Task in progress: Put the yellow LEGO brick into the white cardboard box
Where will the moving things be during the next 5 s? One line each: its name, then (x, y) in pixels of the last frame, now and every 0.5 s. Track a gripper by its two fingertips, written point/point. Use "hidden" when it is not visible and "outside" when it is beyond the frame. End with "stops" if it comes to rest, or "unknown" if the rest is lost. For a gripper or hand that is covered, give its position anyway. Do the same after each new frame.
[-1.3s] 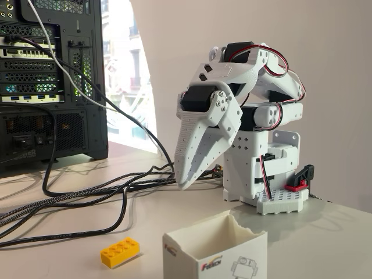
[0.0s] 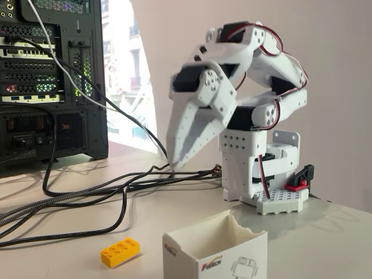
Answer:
yellow LEGO brick: (120, 253) (120, 253) (120, 253) (120, 253) (120, 253) (120, 253) (125, 255) (129, 248) (126, 222) (152, 194) (194, 185)
gripper: (172, 165)/(172, 165) (144, 147)/(144, 147) (103, 171)/(103, 171) (105, 216)/(105, 216) (119, 238)/(83, 224) (134, 256)/(94, 238) (143, 265)/(117, 252) (144, 262)/(132, 257) (138, 227)/(123, 224) (158, 199)/(139, 199) (202, 189)/(182, 189)

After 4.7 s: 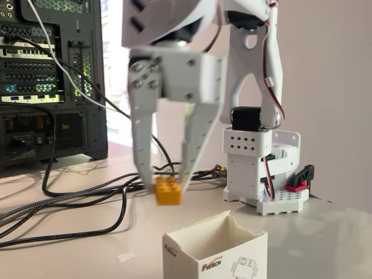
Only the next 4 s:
yellow LEGO brick: (167, 190) (212, 181) (220, 184) hidden hidden hidden hidden hidden hidden
gripper: (176, 196)/(155, 196) (216, 189)/(196, 188) (226, 195)/(207, 194) (229, 201)/(197, 199) (208, 184)/(208, 184) (194, 184)/(194, 184) (185, 187)/(185, 186) stops

